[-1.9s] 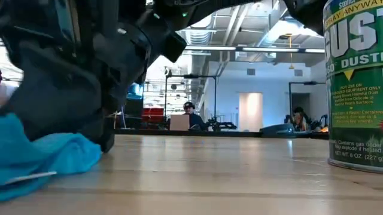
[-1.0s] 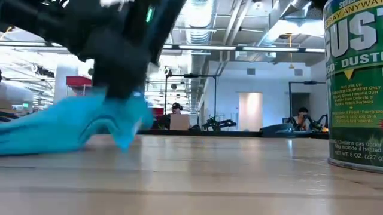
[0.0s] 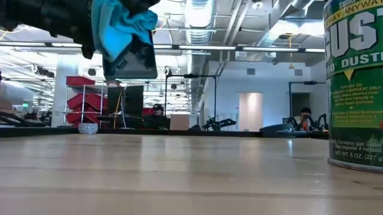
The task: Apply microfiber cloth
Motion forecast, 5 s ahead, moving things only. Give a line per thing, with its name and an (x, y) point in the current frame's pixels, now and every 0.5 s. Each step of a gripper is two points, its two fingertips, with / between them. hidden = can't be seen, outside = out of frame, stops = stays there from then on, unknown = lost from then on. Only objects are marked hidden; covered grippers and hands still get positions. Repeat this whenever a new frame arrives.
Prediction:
blue microfiber cloth: (120, 25) (124, 21) (124, 23) (160, 36) (134, 35) (133, 56) (124, 50) (121, 44) (131, 45) (143, 46) (146, 34)
tablet in teal case: (128, 38) (126, 47) (128, 42) (126, 20) (129, 27) (133, 20) (133, 22) stops
left gripper: (130, 41)/(128, 39) (129, 48)/(127, 46) (130, 43)/(128, 41) (129, 19)/(127, 18) (131, 27)/(129, 26) (135, 21)/(133, 20) (134, 22)/(132, 21) (134, 23)/(132, 21) stops
right gripper: (129, 17)/(133, 15) (133, 16)/(138, 14) (133, 18)/(138, 16) (157, 20)/(163, 19) (151, 20)/(156, 19) (145, 42)/(150, 40) (139, 36)/(145, 35) (139, 31)/(144, 30) (145, 33)/(151, 31) (156, 35)/(161, 34) (160, 30)/(165, 28)

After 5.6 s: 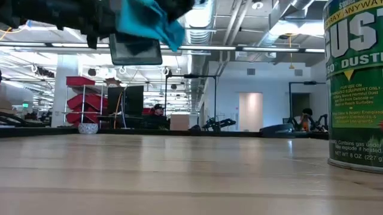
blue microfiber cloth: (149, 21) (153, 47) (133, 52) (136, 110) (122, 123) (102, 121) (88, 122) (96, 133) (101, 140) stops
tablet in teal case: (134, 27) (134, 29) (133, 31) (132, 33) (132, 36) (131, 38) (130, 41) (130, 41) (130, 42) stops
left gripper: (136, 27)/(134, 26) (136, 29)/(134, 28) (135, 31)/(134, 30) (135, 34)/(133, 32) (134, 37)/(132, 35) (133, 40)/(132, 38) (133, 42)/(131, 40) (133, 42)/(131, 40) (133, 44)/(131, 42) stops
right gripper: (165, 23)/(170, 21) (174, 27)/(181, 26) (169, 28)/(177, 28) (173, 80)/(183, 82) (162, 91)/(172, 94) (146, 88)/(156, 91) (131, 86)/(143, 88) (123, 81)/(140, 82) outside outside outside

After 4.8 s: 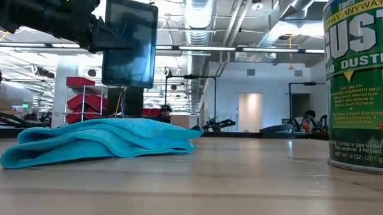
tablet in teal case: (129, 44) (129, 44) (129, 44) (129, 44) (129, 44) (129, 44) (131, 39) (136, 23) (150, 11) (153, 0) hidden
aerosol duster can: (364, 73) (364, 73) (364, 73) (310, 75) (266, 77) (239, 78) (218, 77) (215, 78) (218, 79) stops
left gripper: (132, 46)/(130, 44) (132, 46)/(130, 44) (132, 46)/(130, 44) (132, 45)/(130, 43) (132, 45)/(130, 43) (132, 45)/(130, 43) (133, 43)/(131, 41) (138, 26)/(136, 23) (151, 13)/(150, 8) (151, 1)/(151, 0) outside
right gripper: outside outside outside (338, 44)/(308, 36) (297, 47)/(269, 36) (268, 56)/(248, 45) (243, 41)/(227, 32) outside outside outside outside

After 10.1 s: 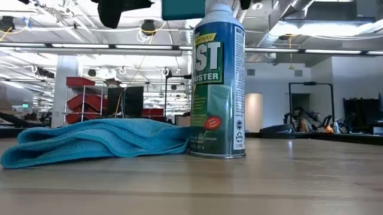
tablet in teal case: (189, 1) (231, 12) (250, 33) (246, 54) (240, 68) (238, 78) (241, 59) (238, 57) (242, 61) (244, 58) (245, 57)
right gripper: outside outside (253, 30)/(254, 28) (250, 55)/(251, 52) (243, 69)/(244, 67) (242, 80)/(243, 78) (244, 59)/(246, 56) (241, 56)/(242, 54) (244, 61)/(245, 59) (248, 58)/(249, 56) (248, 58)/(250, 55)

